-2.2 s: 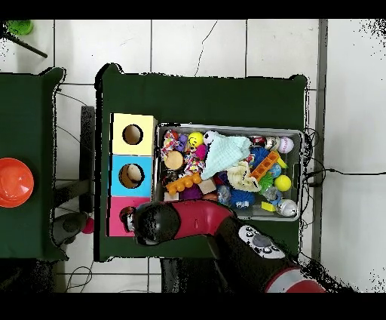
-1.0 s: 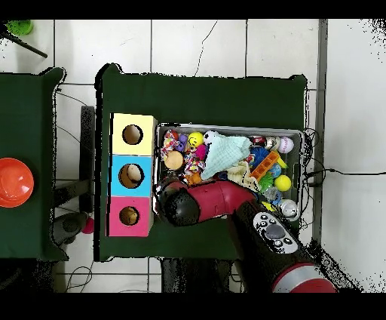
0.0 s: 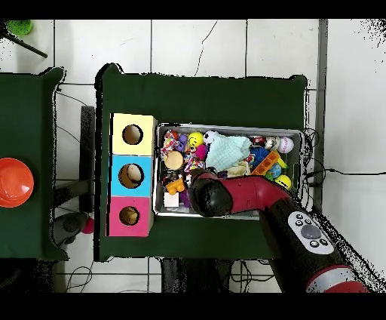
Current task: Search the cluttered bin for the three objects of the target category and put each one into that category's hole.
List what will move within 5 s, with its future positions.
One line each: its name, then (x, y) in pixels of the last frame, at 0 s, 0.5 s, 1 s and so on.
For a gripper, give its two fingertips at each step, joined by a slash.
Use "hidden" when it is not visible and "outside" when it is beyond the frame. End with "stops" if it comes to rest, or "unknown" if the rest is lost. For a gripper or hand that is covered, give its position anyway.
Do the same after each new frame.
light blue cloth: (226, 152) (227, 152) (227, 152) (227, 152) (227, 152) (225, 153) (224, 153) (224, 153) (226, 159) (226, 161) (220, 163)
gripper: (196, 169)/(196, 169) (199, 166)/(208, 163) (202, 169)/(212, 165) (207, 172)/(217, 167) (218, 166)/(228, 161) (231, 161)/(242, 156) (228, 146)/(239, 141) (231, 148)/(241, 144) (231, 159)/(241, 155) (236, 159)/(236, 159) (227, 163)/(228, 163)

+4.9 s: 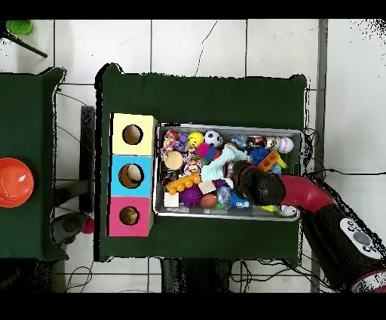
light blue cloth: (223, 162) (208, 170) (193, 175) (184, 179) (180, 182) (179, 181) (180, 179) stops
cream cloth: (239, 179) (236, 179) (232, 179) stops
gripper: (230, 161)/(231, 161) (216, 169)/(216, 169) (200, 177)/(200, 177) (188, 184)/(189, 184) (180, 190)/(182, 190) (174, 192)/(184, 191) (178, 187)/(189, 185) (189, 180)/(201, 176) (200, 172)/(212, 169) (214, 164)/(227, 159) (221, 160)/(232, 154)

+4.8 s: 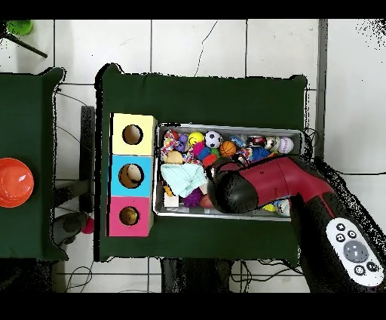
cream cloth: (229, 178) (229, 178) (229, 178) (229, 178) (229, 178) (228, 178) (227, 179) (224, 181) (220, 182) (211, 185) (194, 193)
polka dot cloth: (241, 161) (241, 161) (241, 161) (241, 161) (241, 161) (241, 161) (241, 162) (241, 165) (240, 170) (239, 176) (238, 178)
crushed clear plastic bottle: hidden hidden hidden hidden (224, 195) (224, 195) (224, 196) (223, 199) (220, 203) (212, 207) (199, 217)
gripper: (219, 162)/(231, 156) (222, 162)/(232, 155) (224, 164)/(235, 158) (233, 166)/(243, 159) (231, 172)/(241, 166) (226, 182)/(235, 176) (229, 185)/(231, 184) (228, 189)/(228, 189) (221, 192)/(221, 192) (209, 191)/(209, 191) (188, 196)/(189, 195)

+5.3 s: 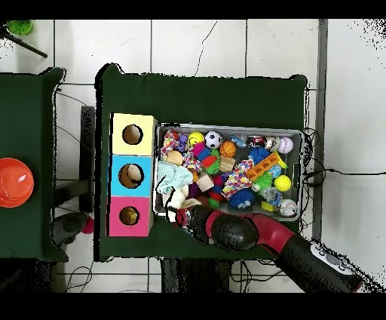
cream cloth: (180, 202) (167, 205) (167, 190) (168, 184) (169, 182) (175, 182) (182, 179) (186, 175) (188, 178) (187, 179) (187, 182)
crushed clear plastic bottle: (189, 228) (190, 244) (193, 246) stops
gripper: (174, 205)/(174, 205) (161, 216)/(162, 216) (166, 195)/(166, 195) (170, 191)/(170, 190) (174, 190)/(175, 189) (180, 189)/(181, 189) (186, 182)/(186, 182) (190, 179)/(190, 179) (188, 180)/(200, 175) (189, 180)/(201, 175) (184, 187)/(196, 181)

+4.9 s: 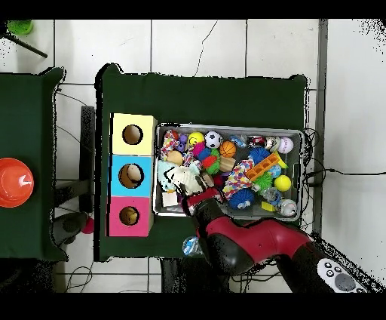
cream cloth: (185, 180) (191, 189) (192, 190) (189, 193) stops
gripper: (185, 182)/(197, 177) (191, 194)/(202, 187) (198, 192)/(209, 186) (201, 187)/(213, 180) (208, 181)/(219, 174) (220, 168)/(232, 161) (236, 159)/(248, 153) (245, 151)/(258, 146) (254, 148)/(266, 142) (257, 150)/(268, 144) (260, 155)/(271, 148)

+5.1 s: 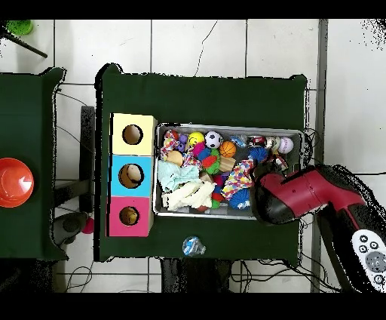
polka dot cloth: (238, 179) (238, 179) (238, 179) (236, 179) (235, 181) (230, 184) (225, 187) (220, 191) (219, 195) (221, 187) (222, 183)
long orange toy brick: hidden (263, 166) (263, 167) (260, 171) (256, 177) (250, 188) (247, 199) (251, 194) (244, 185) stops
blue spiky ball: (259, 157) (259, 157) (259, 157) (259, 158) (259, 159) (253, 169) stops
green spiky ball: hidden hidden hidden hidden (258, 190) (254, 198) hidden (253, 192) (259, 191) stops
gripper: (261, 158)/(271, 151) (261, 166)/(270, 160) (259, 167)/(269, 162) (255, 166)/(266, 162) (252, 165)/(262, 165) (242, 178)/(251, 178) (232, 187)/(240, 188) (216, 201)/(224, 201) (211, 204)/(220, 204) (218, 185)/(228, 184) (223, 178)/(234, 176)

